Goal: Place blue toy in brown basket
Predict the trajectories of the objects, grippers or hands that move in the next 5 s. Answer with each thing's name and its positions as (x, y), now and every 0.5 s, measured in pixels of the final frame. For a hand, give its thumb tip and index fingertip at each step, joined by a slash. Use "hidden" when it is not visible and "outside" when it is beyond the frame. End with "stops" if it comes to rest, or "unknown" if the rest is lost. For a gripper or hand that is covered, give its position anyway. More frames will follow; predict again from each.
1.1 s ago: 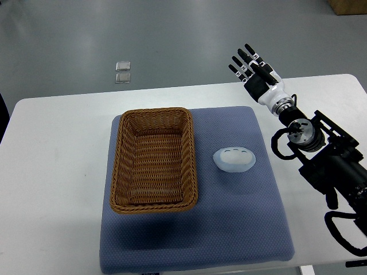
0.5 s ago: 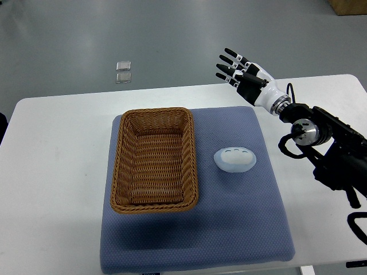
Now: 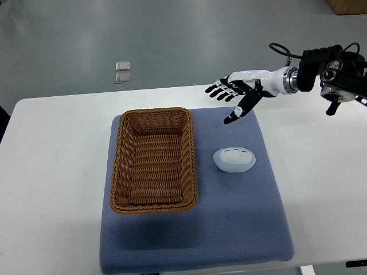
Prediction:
light blue oval plush toy: (235, 159) (235, 159) (235, 159) (238, 159) (243, 157) (212, 117) (169, 123) (165, 136) (169, 144) (166, 151) (166, 151)
black and white five-fingered robot hand: (225, 122)/(206, 91) (231, 141)/(211, 112) (237, 161)/(215, 132) (240, 167)/(222, 141) (240, 164)/(231, 141) (209, 123)/(201, 99) (166, 129)/(157, 106) (162, 142)/(154, 121) (167, 151)/(157, 131) (166, 160)/(151, 140) (166, 130)/(156, 106)

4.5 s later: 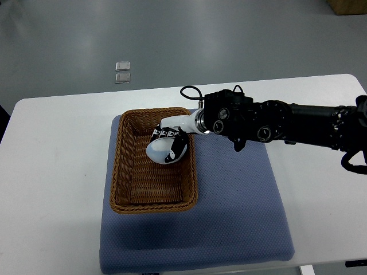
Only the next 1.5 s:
black and white five-fingered robot hand: (166, 160)/(151, 140) (166, 130)/(156, 106) (165, 99)/(160, 72) (165, 74)/(163, 45)

